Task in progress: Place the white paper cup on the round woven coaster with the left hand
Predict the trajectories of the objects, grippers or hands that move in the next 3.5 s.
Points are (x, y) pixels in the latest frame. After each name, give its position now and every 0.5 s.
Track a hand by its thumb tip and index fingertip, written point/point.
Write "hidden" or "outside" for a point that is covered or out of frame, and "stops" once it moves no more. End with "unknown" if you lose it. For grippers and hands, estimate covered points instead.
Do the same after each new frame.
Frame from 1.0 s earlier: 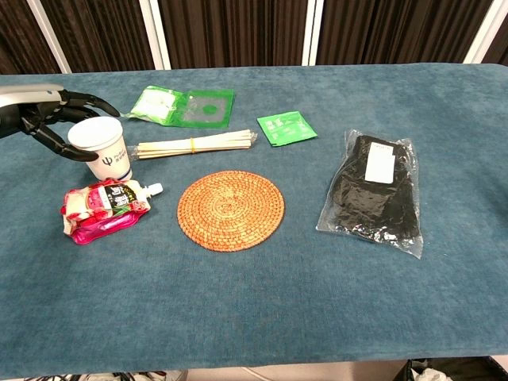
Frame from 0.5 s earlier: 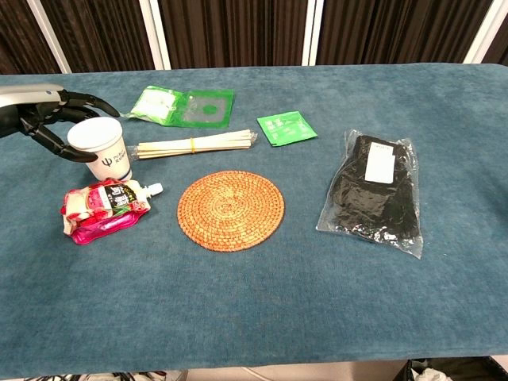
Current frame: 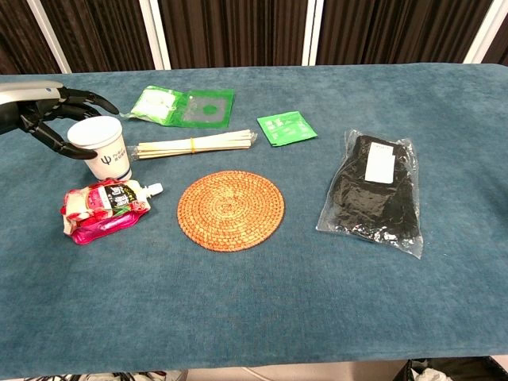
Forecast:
white paper cup: (102, 148) (102, 147) (114, 139) (158, 136) (204, 154) (223, 173) stops
left robot hand: (96, 155)/(118, 113) (98, 154)/(121, 116) (109, 143)/(133, 107) (151, 138)/(180, 100) (198, 158)/(228, 114) (214, 180)/(245, 120) (196, 184)/(231, 113) (62, 135)/(113, 52)

